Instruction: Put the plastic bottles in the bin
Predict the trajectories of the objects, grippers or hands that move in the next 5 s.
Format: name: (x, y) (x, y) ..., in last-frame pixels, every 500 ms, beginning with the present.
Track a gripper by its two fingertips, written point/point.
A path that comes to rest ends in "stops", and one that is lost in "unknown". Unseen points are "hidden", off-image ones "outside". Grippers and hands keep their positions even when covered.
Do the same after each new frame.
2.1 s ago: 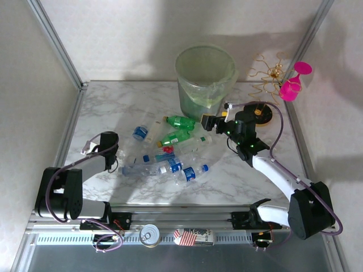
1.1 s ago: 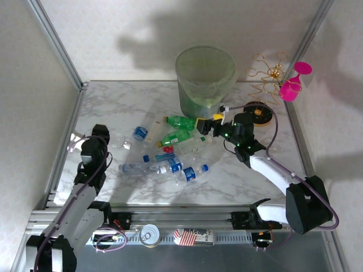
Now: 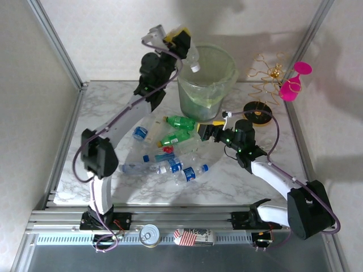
clear bottle with white cap: (188, 49) (212, 61) (206, 81) stops
clear bottle with green neck band: (192, 144) (192, 144) (192, 144) (192, 144) (192, 144) (192, 144) (193, 143) (195, 142) (198, 143) (200, 143) (201, 143)
robot's left gripper: (178, 32)/(186, 29) (206, 45)/(216, 44) (201, 48)/(219, 49) (197, 49)/(219, 52) (162, 93)/(181, 93) (144, 125)/(160, 119) (136, 127)/(152, 119) (132, 128)/(147, 119) stops
robot's right gripper: (199, 125)/(213, 123) (202, 126)/(216, 124) (201, 127)/(216, 126) (198, 134)/(212, 133) (192, 147)/(207, 149) (192, 142)/(205, 151) (190, 133)/(201, 143) (193, 132)/(200, 140) (195, 133)/(202, 139) (205, 131)/(213, 138) (193, 139)/(206, 148)

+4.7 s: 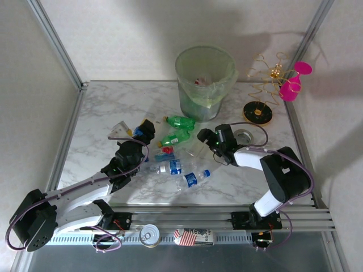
clear bottle with green neck band: (201, 143) (201, 143) (200, 143) (202, 133) (203, 116) (202, 94) (201, 72) (202, 70) (204, 80) (205, 87) (205, 87)
robot's left gripper: (130, 129)/(145, 119) (130, 129)/(145, 120) (128, 130)/(143, 120) (124, 131)/(139, 120) (109, 135)/(120, 122) (114, 136)/(125, 123) (116, 138)/(129, 126) (116, 138)/(129, 127) (117, 124)/(136, 115) (120, 129)/(139, 122) (124, 138)/(142, 132)
robot's right gripper: (200, 135)/(212, 145) (191, 138)/(204, 147) (194, 140)/(203, 146) (199, 132)/(208, 138) (198, 111)/(208, 113) (204, 63)/(216, 65) (199, 54)/(211, 56) (194, 51)/(213, 53) (197, 70)/(216, 68) (201, 112)/(218, 110) (197, 119)/(213, 119)

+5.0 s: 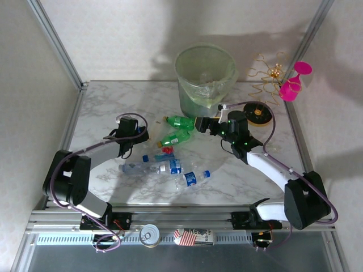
blue-label bottle with white cap: (138, 136) (136, 125) (133, 115) (137, 102) (168, 82) (198, 61) (205, 66) (205, 79) (205, 91) stops
robot's left gripper: (124, 138)/(142, 132) (122, 141)/(138, 135) (124, 137)/(135, 134) (135, 107)/(146, 102) (171, 68)/(182, 66) (199, 61)/(209, 60) (199, 67)/(217, 66) (188, 69)/(207, 71) (143, 114)/(162, 110) (132, 130)/(149, 123) (124, 133)/(141, 124)
robot's right gripper: (197, 119)/(213, 119) (197, 119)/(212, 119) (197, 119)/(212, 119) (197, 121)/(212, 122) (199, 121)/(214, 123) (204, 120)/(220, 122) (205, 121)/(221, 123) (197, 125)/(211, 129) (180, 133)/(194, 140) (171, 132)/(185, 141) (172, 129)/(184, 139)

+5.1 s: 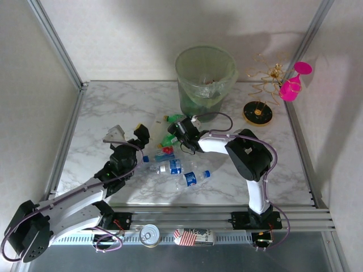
green bottle with yellow cap: (174, 137) (174, 139) (175, 136) (179, 127) (183, 106) (206, 61) (204, 60) (204, 72) (203, 82) stops
robot's left gripper: (123, 133)/(139, 124) (119, 135)/(135, 125) (119, 135)/(134, 125) (111, 133)/(125, 122) (111, 133)/(125, 121) (113, 133)/(127, 122) (114, 133)/(128, 122) (118, 130)/(133, 120) (126, 121)/(143, 113) (139, 127)/(157, 123) (144, 136)/(162, 134)
robot's right gripper: (173, 129)/(184, 138) (177, 130)/(184, 137) (178, 126)/(184, 133) (181, 115)/(187, 119) (183, 94)/(192, 95) (208, 50)/(218, 53) (203, 50)/(214, 53) (200, 44)/(219, 48) (214, 61)/(233, 62) (206, 113)/(222, 116) (203, 120)/(218, 124)

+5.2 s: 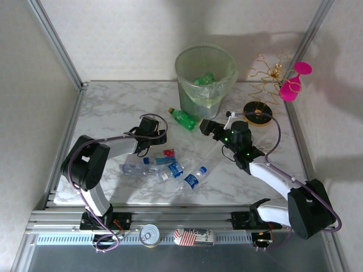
square clear bottle with beige label: (157, 134) (154, 133) (152, 123) (155, 84) (183, 52) (207, 53) (213, 76) stops
robot's left gripper: (146, 137)/(162, 135) (148, 137)/(159, 136) (147, 128)/(157, 126) (151, 90)/(161, 88) (185, 50)/(195, 50) (205, 57)/(215, 56) (202, 59)/(220, 58) (183, 59)/(202, 61) (134, 107)/(153, 101) (108, 138)/(121, 125) (114, 138)/(126, 125)
robot's right gripper: (202, 121)/(217, 124) (202, 121)/(217, 124) (202, 121)/(217, 124) (202, 121)/(217, 124) (204, 122)/(219, 125) (209, 123)/(224, 127) (213, 123)/(230, 127) (196, 123)/(214, 123) (166, 125)/(183, 117) (172, 126)/(185, 114) (175, 126)/(186, 113)

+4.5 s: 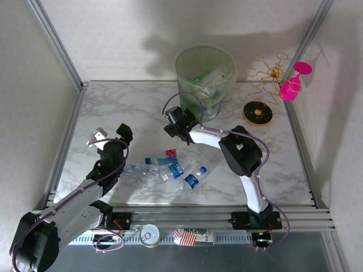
green bottle with yellow cap: hidden hidden (173, 126) (172, 125) (169, 122) (171, 82) (200, 57) (204, 60) (197, 69) (194, 73) (194, 73)
robot's left gripper: (108, 138)/(121, 125) (114, 138)/(126, 125) (114, 137)/(126, 124) (113, 136)/(124, 123) (112, 136)/(123, 123) (112, 136)/(124, 123) (116, 137)/(128, 125) (117, 137)/(129, 125) (118, 136)/(130, 124) (128, 133)/(143, 122) (129, 157)/(144, 144)
robot's right gripper: (171, 126)/(185, 114) (175, 126)/(186, 113) (169, 131)/(179, 120) (170, 128)/(178, 121) (166, 128)/(174, 122) (165, 92)/(174, 87) (196, 65)/(207, 62) (198, 68)/(210, 66) (197, 66)/(217, 63) (200, 85)/(220, 81) (201, 104)/(219, 101)

